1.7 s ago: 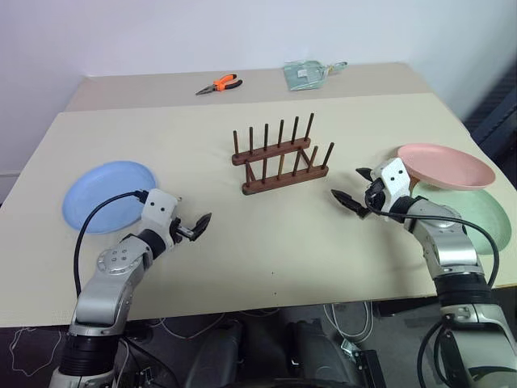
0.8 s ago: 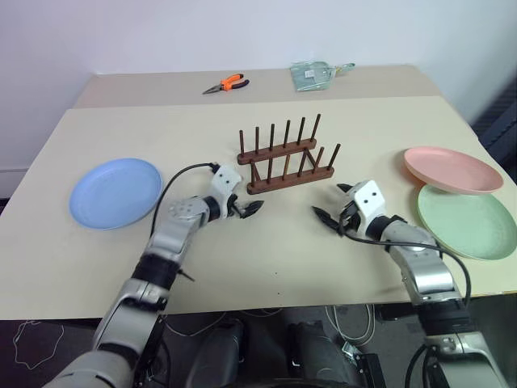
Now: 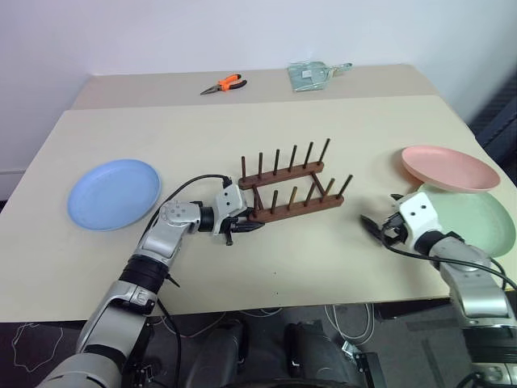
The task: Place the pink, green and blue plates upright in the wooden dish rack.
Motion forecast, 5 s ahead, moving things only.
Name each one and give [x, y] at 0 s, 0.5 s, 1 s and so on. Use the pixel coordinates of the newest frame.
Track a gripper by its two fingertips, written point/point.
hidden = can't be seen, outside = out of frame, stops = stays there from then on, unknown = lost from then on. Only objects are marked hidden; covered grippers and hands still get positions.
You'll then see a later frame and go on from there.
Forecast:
wooden dish rack: [292, 188] [293, 188] [293, 184] [291, 166] [292, 166] [291, 166] [293, 165] stops
pink plate: [451, 169] [450, 169] [449, 170] [447, 170] [449, 170] [441, 153] [364, 74] [354, 106] [345, 137] stops
left gripper: [255, 209]/[266, 224] [260, 217]/[267, 225] [261, 216]/[265, 219] [252, 195]/[255, 198] [263, 211]/[266, 213] [268, 211]/[271, 214] [252, 204]/[254, 206] [251, 204]/[253, 206] [250, 204]/[252, 206] [258, 205]/[260, 207] [266, 205]/[269, 208]
right gripper: [359, 215]/[390, 195] [337, 214]/[354, 204] [319, 208]/[325, 206] [331, 187]/[341, 180] [398, 179]/[425, 152] [421, 170]/[433, 159] [354, 103]/[372, 99] [346, 114]/[368, 108] [338, 124]/[365, 116] [387, 166]/[407, 155] [438, 222]/[449, 209]

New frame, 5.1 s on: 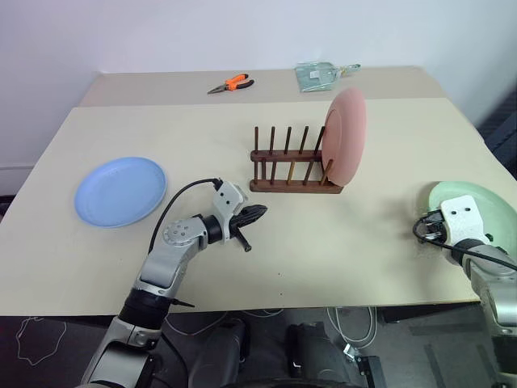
wooden dish rack: [296, 166] [293, 165] [291, 165] [290, 165] [290, 165] [290, 165] [291, 165] [290, 165] [286, 165] [283, 165] [282, 165]
pink plate: [344, 137] [341, 137] [339, 136] [337, 136] [336, 136] [337, 136] [338, 137] [338, 137] [333, 136] [328, 135] [326, 135]
green plate: [477, 220] [409, 175] [341, 131] [300, 117] [304, 135] [314, 136] [317, 138] [316, 138] [311, 136] [307, 136] [305, 136]
blue plate: [120, 192] [118, 193] [115, 194] [112, 195] [111, 196] [112, 195] [114, 193] [141, 164] [197, 124] [219, 115] [228, 104]
left gripper: [265, 205]/[267, 208] [254, 200]/[256, 202] [243, 195]/[245, 197] [236, 193]/[239, 196] [216, 183]/[232, 190] [132, 184]/[160, 189] [65, 211]/[79, 213] [106, 174]/[110, 181] [152, 118]/[156, 124] [109, 51]/[117, 51] [107, 73]/[121, 72]
right gripper: [440, 217]/[447, 210] [387, 162]/[393, 157] [334, 106]/[339, 104] [297, 76]/[303, 75] [292, 74]/[306, 70] [264, 110]/[285, 84] [217, 183]/[230, 134] [217, 189]/[229, 141] [220, 178]/[225, 147] [219, 170]/[219, 159] [224, 139]/[226, 136]

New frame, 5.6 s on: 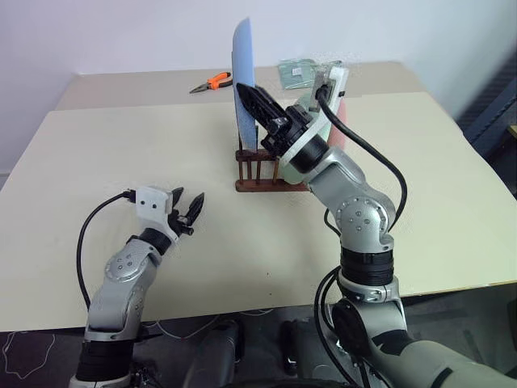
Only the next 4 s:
blue plate: [244, 85] [248, 127] [251, 134] [256, 134] stops
left gripper: [183, 188]/[204, 192] [194, 189]/[214, 196] [200, 192]/[220, 199] [214, 192]/[233, 202] [243, 195]/[259, 209] [245, 198]/[261, 213] [245, 201]/[262, 215] [217, 200]/[235, 212] [189, 199]/[208, 209]
right gripper: [237, 83]/[245, 84] [236, 98]/[243, 98] [236, 91]/[259, 78] [308, 98]/[319, 84] [333, 162]/[335, 157] [319, 154]/[321, 150] [355, 110]/[359, 105] [390, 113]/[395, 109] [380, 156]/[385, 152]

